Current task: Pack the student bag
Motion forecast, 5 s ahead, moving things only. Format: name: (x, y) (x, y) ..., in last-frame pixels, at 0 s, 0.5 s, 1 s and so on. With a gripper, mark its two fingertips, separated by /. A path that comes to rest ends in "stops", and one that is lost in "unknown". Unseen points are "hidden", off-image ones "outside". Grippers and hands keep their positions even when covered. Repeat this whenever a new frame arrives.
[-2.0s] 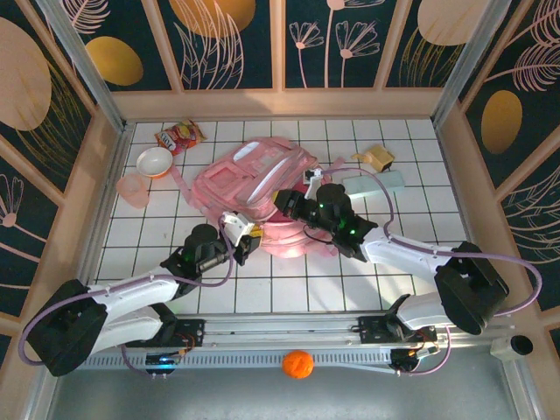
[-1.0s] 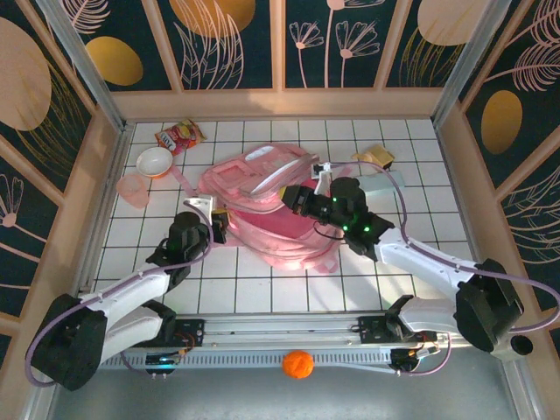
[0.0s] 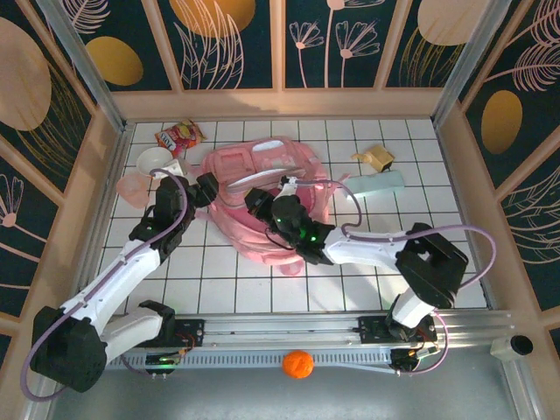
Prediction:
light blue pencil case: (373, 183) (373, 183) (373, 183) (373, 184) (373, 185) (376, 187) (379, 190) (382, 192) (385, 194) (386, 187) (380, 174)
robot's left gripper: (188, 184)/(209, 176) (189, 190)/(210, 182) (204, 187)/(226, 181) (205, 182)/(227, 176) (203, 183)/(227, 179) (203, 185)/(228, 181) (201, 184)/(227, 181) (199, 184)/(224, 181) (202, 186)/(226, 186) (231, 185)/(249, 200) (258, 203)/(267, 227)
robot's right gripper: (249, 192)/(250, 193) (235, 212)/(246, 221) (280, 214)/(294, 222) (349, 189)/(368, 205) (356, 177)/(376, 197) (354, 177)/(373, 196) (366, 200)/(388, 215) (370, 191)/(395, 203) (374, 196)/(390, 205) (374, 179)/(387, 190) (366, 177)/(379, 182)

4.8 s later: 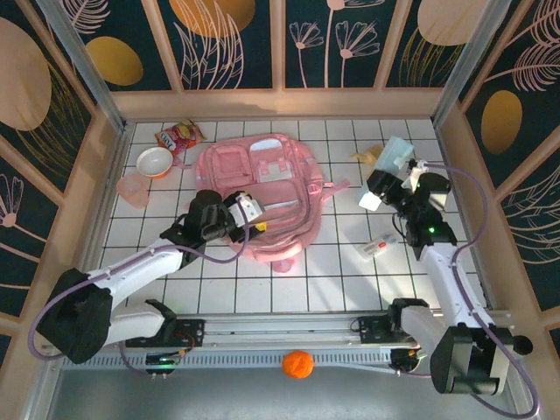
pink backpack: (261, 196) (261, 196) (260, 193) (265, 201) (267, 203) stops
light blue pencil case: (386, 173) (371, 174) (348, 186) (302, 213) (287, 215) (279, 211) (270, 205) (259, 198) (255, 195) stops
robot's left gripper: (252, 200)/(264, 222) (255, 199)/(266, 223) (263, 196)/(263, 196) (265, 182)/(265, 182) (266, 178)/(266, 178) (264, 175)/(264, 176) (264, 176)/(264, 177) (262, 175)/(262, 175) (259, 174)/(259, 175) stops
robot's right gripper: (371, 174)/(384, 181) (357, 177)/(370, 180) (347, 184)/(363, 178) (303, 234)/(311, 215) (288, 221)/(290, 202) (288, 214)/(297, 195) (291, 227)/(301, 223) (257, 215)/(265, 212) (278, 220)/(293, 214) (372, 168)/(396, 175) (381, 169)/(409, 165)

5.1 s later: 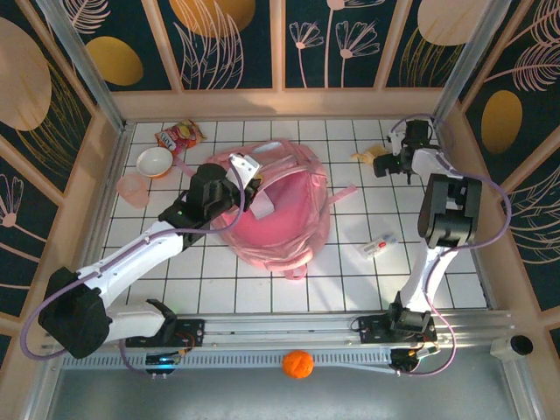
yellow pencil sharpener: (377, 158) (376, 158) (374, 157) (353, 168) (333, 180) (312, 189) (294, 186) (283, 184) (277, 189) hidden hidden
robot's left gripper: (256, 173)/(256, 173) (259, 164)/(259, 164) (260, 162)/(260, 162) (260, 162)/(260, 162) (257, 166)/(257, 167) (254, 170)/(255, 170) (258, 171)/(258, 172) (259, 173)/(259, 173) (259, 178)/(259, 178) (280, 223)/(280, 223) (302, 225)/(307, 232)
robot's right gripper: (380, 169)/(407, 163) (375, 164)/(398, 156) (366, 167)/(384, 158) (365, 166)/(377, 160) (356, 162)/(372, 155) (308, 205)/(323, 197) (289, 201)/(305, 198) (276, 188)/(291, 189) (283, 184)/(305, 185) (310, 194)/(333, 195) (316, 199)/(339, 197)

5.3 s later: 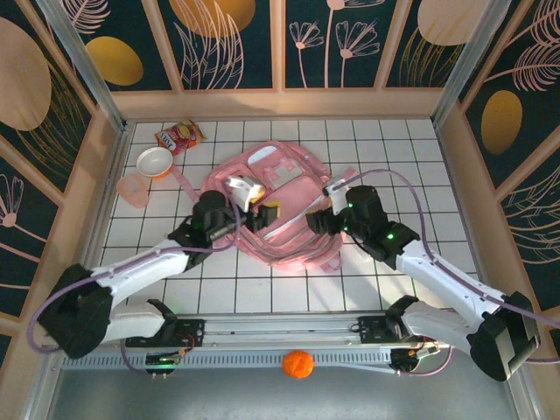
pink backpack: (273, 205) (273, 204) (273, 204) (273, 204) (273, 202) (272, 199) (269, 194) (273, 194) (277, 194) (282, 192) (283, 193)
robot's left gripper: (265, 192)/(280, 204) (218, 214)/(235, 213) (229, 222)/(239, 220) (235, 227)/(236, 226) (238, 226)/(238, 226) (245, 231)/(248, 230) (248, 228)/(261, 228) (233, 200)/(242, 221) (237, 210)/(237, 222) (247, 217)/(247, 217) (249, 219)/(249, 219)
robot's right gripper: (309, 213)/(329, 202) (294, 256)/(298, 233) (297, 265)/(298, 241) (296, 265)/(300, 244) (297, 250)/(302, 242) (300, 237)/(305, 232) (315, 213)/(326, 204) (290, 236)/(300, 226) (285, 240)/(294, 233) (280, 236)/(290, 234) (269, 226)/(282, 226)

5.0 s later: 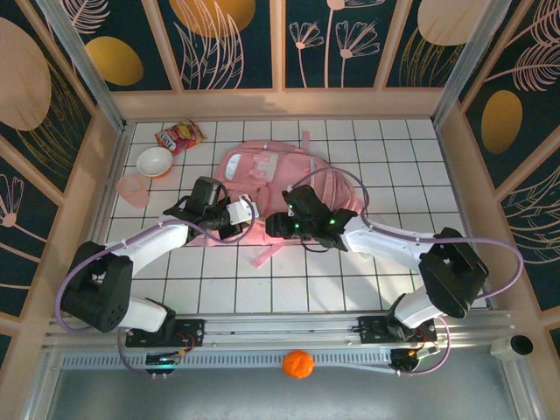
robot's left gripper: (249, 219)/(249, 219) (249, 219)/(249, 219) (248, 218)/(249, 218) (244, 215)/(244, 215) (242, 197)/(250, 219) (250, 216)/(252, 227) (252, 219)/(252, 220) (253, 219)/(253, 219) (253, 219)/(253, 219) (246, 210)/(249, 222) (215, 206)/(231, 205)
robot's right gripper: (269, 226)/(282, 226) (273, 227)/(277, 227) (281, 223)/(281, 223) (335, 223)/(336, 223) (316, 216)/(325, 217) (295, 231)/(304, 232) (282, 240)/(291, 244) (275, 228)/(280, 230) (297, 228)/(298, 229) (314, 229)/(315, 230) (311, 233)/(312, 234)

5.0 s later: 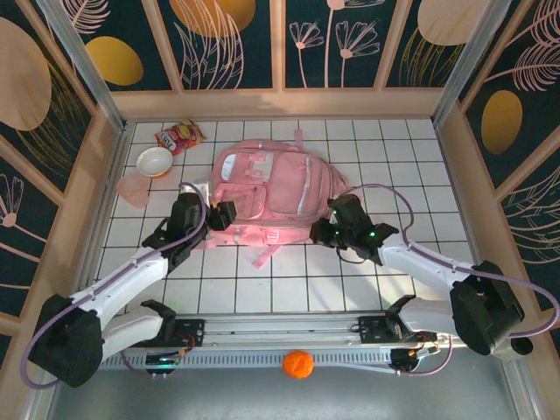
pink backpack: (277, 192) (280, 192) (290, 191) (289, 190) (288, 189) (277, 192) (274, 195) (274, 196) stops
robot's left gripper: (215, 205)/(231, 204) (214, 211)/(229, 204) (225, 172)/(246, 174) (268, 212)/(270, 231) (281, 228)/(281, 229) (261, 221)/(261, 221) (242, 203)/(247, 222) (284, 218)/(286, 239) (274, 225)/(274, 225) (254, 210)/(257, 229) (290, 224)/(291, 233)
robot's right gripper: (312, 233)/(312, 233) (301, 243)/(301, 243) (288, 245)/(289, 245) (289, 244)/(290, 245) (292, 244)/(292, 244) (309, 231)/(309, 231) (298, 238)/(299, 238) (296, 238)/(297, 238) (307, 231)/(307, 231) (303, 235)/(303, 235) (303, 235)/(303, 235)

